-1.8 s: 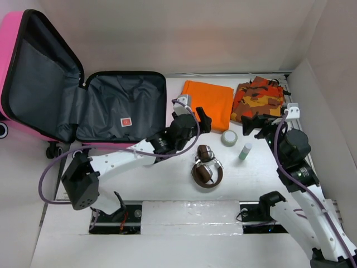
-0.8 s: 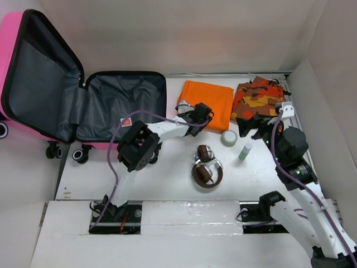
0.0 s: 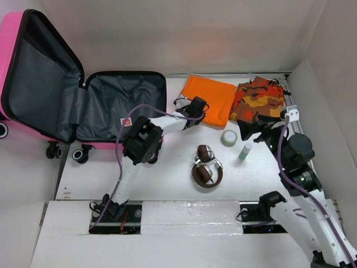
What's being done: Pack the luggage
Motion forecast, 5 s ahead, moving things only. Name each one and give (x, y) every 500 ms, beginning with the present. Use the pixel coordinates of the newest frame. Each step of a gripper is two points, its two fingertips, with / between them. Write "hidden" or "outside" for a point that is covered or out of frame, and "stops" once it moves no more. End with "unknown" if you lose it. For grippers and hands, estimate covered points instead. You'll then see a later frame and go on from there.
folded orange cloth: (207, 101) (185, 99) (160, 97) (136, 101) (119, 103) (115, 103) stops
robot's left gripper: (200, 118)/(201, 117) (202, 90)/(203, 90) (138, 84)/(140, 83) (116, 91)/(118, 89) (90, 95)/(102, 85) (163, 84)/(178, 81) (205, 133)/(217, 137) (199, 157)/(212, 163) (200, 160)/(212, 166) (208, 161)/(213, 163) (203, 164)/(204, 165)
robot's right gripper: (239, 119)/(258, 115) (237, 119)/(256, 115) (236, 120)/(255, 115) (235, 121)/(254, 116) (235, 121)/(253, 116) (237, 120)/(253, 116) (249, 117)/(257, 116) (240, 119)/(254, 118) (236, 120)/(251, 118) stops

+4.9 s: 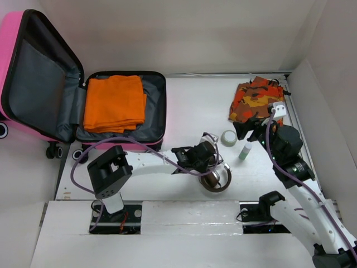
brown and silver headphones: (214, 172) (195, 137) (168, 108) (119, 107) stops
round pale green jar: (229, 138) (229, 138) (229, 138) (229, 138) (229, 138) (229, 138) (229, 138) hidden hidden hidden (151, 108)
robot's left gripper: (205, 165)/(206, 166) (185, 141)/(187, 142) (166, 81)/(168, 81) (120, 98)/(137, 88) (202, 117)/(220, 120) (226, 123)/(243, 129) (222, 132)/(239, 139) (220, 133)/(233, 138) (187, 106)/(201, 106) (138, 103)/(151, 98) (160, 97)/(178, 93)
robot's right gripper: (234, 121)/(249, 118) (234, 122)/(248, 118) (232, 122)/(247, 119) (234, 122)/(248, 118) (246, 119)/(263, 117) (244, 118)/(264, 117) (242, 119)/(261, 117) (240, 120)/(260, 118) (240, 120)/(259, 118) (237, 121)/(257, 118) (237, 121)/(256, 118)

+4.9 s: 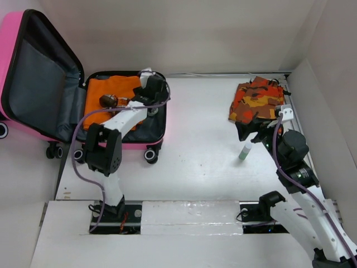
small green bottle with white cap: (245, 151) (245, 151) (245, 151) (245, 151) (242, 151) hidden hidden (155, 119) stops
folded orange camouflage garment: (258, 102) (258, 102) (258, 102) (258, 102) (258, 102) (258, 102) (258, 102) (258, 102) (258, 102) (258, 102) (243, 108)
robot's left gripper: (148, 102)/(165, 96) (221, 132)/(239, 141) (240, 142)/(255, 153) (249, 144)/(254, 147) (222, 137)/(228, 140) (144, 98)/(149, 96) (147, 116)/(154, 115) (161, 102)/(177, 98) (227, 126)/(242, 126) (232, 119)/(238, 118) (207, 116)/(209, 116)
robot's right gripper: (237, 121)/(256, 118) (251, 120)/(271, 118) (251, 119)/(271, 117) (250, 119)/(270, 117) (250, 119)/(270, 117) (247, 120)/(266, 118) (246, 121)/(265, 118) (244, 121)/(264, 118) (249, 120)/(269, 118) (247, 120)/(266, 118) (243, 121)/(263, 118)

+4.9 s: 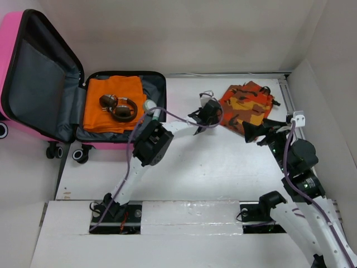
folded orange camouflage garment: (246, 108) (232, 111) (232, 110) (230, 108) (201, 102) (155, 101) (137, 107) (133, 110) stops
robot's left gripper: (214, 118)/(216, 117) (191, 118)/(203, 116) (214, 128)/(224, 124) (215, 121)/(217, 120) (203, 107)/(205, 107) (120, 97)/(121, 96) (102, 104)/(103, 103) (90, 96)/(92, 95) (150, 102)/(152, 101) (131, 105)/(133, 104) (124, 97)/(125, 96)
robot's right gripper: (244, 121)/(263, 118) (241, 121)/(260, 118) (240, 121)/(259, 118) (241, 121)/(259, 118) (241, 121)/(259, 118) (240, 122)/(259, 118) (238, 122)/(257, 118) (235, 123)/(253, 119) (233, 123)/(251, 119) (233, 124)/(250, 119) (234, 125)/(247, 120)

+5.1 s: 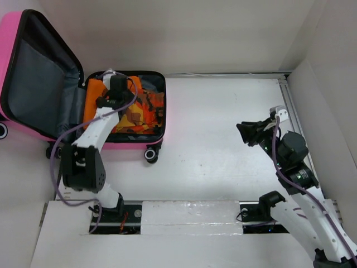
robot's left gripper: (130, 98)/(132, 96) (72, 102)/(83, 86) (44, 134)/(54, 108) (31, 127)/(41, 104) (30, 128)/(39, 104) (22, 122)/(33, 91) (36, 129)/(50, 105) (45, 109)/(60, 86) (78, 83)/(95, 65) (41, 139)/(55, 111) (34, 133)/(46, 114)
robot's right gripper: (237, 124)/(241, 122) (226, 128)/(234, 123) (221, 132)/(232, 124) (221, 132)/(232, 123) (220, 132)/(230, 124) (220, 132)/(231, 124) (220, 132)/(231, 124) (219, 134)/(230, 125) stops

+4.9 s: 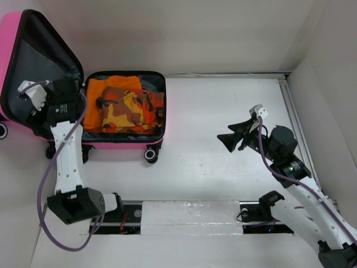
pink wheeled suitcase: (81, 90) (81, 90) (79, 92) (101, 90) (120, 105) (120, 105) (121, 105) (125, 105) (133, 105) (138, 105) (143, 106)
robot's left gripper: (35, 134)/(48, 113) (30, 134)/(37, 122) (21, 131)/(22, 128) (72, 93)/(75, 92) (140, 93)/(158, 100) (95, 62)/(104, 56) (60, 86)/(67, 79) (77, 90)/(83, 84) (153, 97)/(159, 94) (90, 74)/(91, 72) (93, 107)/(94, 106)
robot's right gripper: (217, 135)/(228, 126) (217, 135)/(227, 126) (215, 136)/(225, 127) (213, 137)/(224, 128) (210, 136)/(221, 129) (209, 129)/(209, 129) (191, 114)/(191, 114) (190, 111)/(192, 111) (223, 98)/(227, 98) (214, 105)/(214, 105) (206, 110)/(206, 110)

